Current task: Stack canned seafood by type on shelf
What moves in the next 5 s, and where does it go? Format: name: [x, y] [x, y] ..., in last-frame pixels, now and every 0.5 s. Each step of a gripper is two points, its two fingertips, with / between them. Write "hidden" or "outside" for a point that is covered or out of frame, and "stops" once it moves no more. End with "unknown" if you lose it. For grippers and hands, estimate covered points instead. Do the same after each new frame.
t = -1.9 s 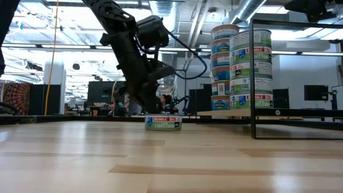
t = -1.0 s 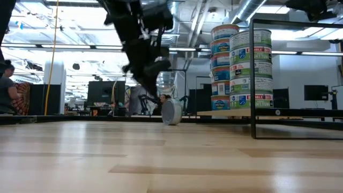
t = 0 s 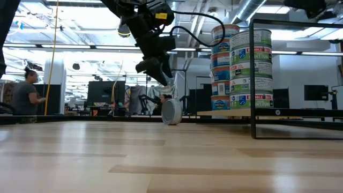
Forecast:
green-label tuna can: [171, 112] [178, 112] [181, 112] [175, 111] [169, 111] [165, 111] [171, 82] [197, 42] [232, 5] [244, 6] [247, 6]
robot's left gripper: [171, 78]/[166, 85] [183, 89]/[178, 95] [188, 95]/[180, 96] [184, 100]/[175, 102] [171, 109]/[159, 112] [164, 110]/[158, 111] [162, 92]/[158, 91] [192, 51]/[193, 42] [225, 15]/[230, 3] [241, 14]/[247, 2] [245, 14]/[252, 2]
robot's right gripper: outside/[284, 4] outside outside/[280, 2] outside/[280, 2] outside/[280, 2] outside/[280, 2] outside outside outside/[285, 2] outside outside

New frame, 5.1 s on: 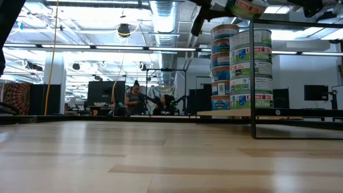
green-label tuna can: [247, 5] [254, 18] [257, 19] [256, 20] [255, 21] [250, 25] stops
robot's left gripper: [245, 13]/[252, 0] [252, 27]/[260, 14] [254, 28]/[264, 11] [249, 31]/[263, 9] [240, 32]/[255, 12] [234, 37]/[248, 21] [225, 11]/outside [203, 20]/[212, 9] [168, 50]/[172, 39] [156, 42]/[156, 30] [136, 46]/[135, 35]
robot's right gripper: outside outside outside outside outside outside outside/[288, 3] outside/[289, 1] outside [287, 0]/[275, 20] [272, 18]/[266, 34]

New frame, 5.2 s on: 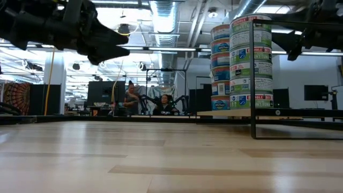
robot's left gripper: [131, 51]/[130, 41] [112, 49]/[108, 38] [102, 52]/[95, 42] [92, 76]/[84, 71] [86, 89]/[79, 82] [86, 88]/[79, 83] [86, 89]/[79, 83] [86, 89]/[79, 83] [88, 73]/[81, 64] stops
robot's right gripper: [270, 20]/[264, 36] [271, 14]/[267, 28] [264, 37]/[261, 47] [262, 55]/[260, 66] stops

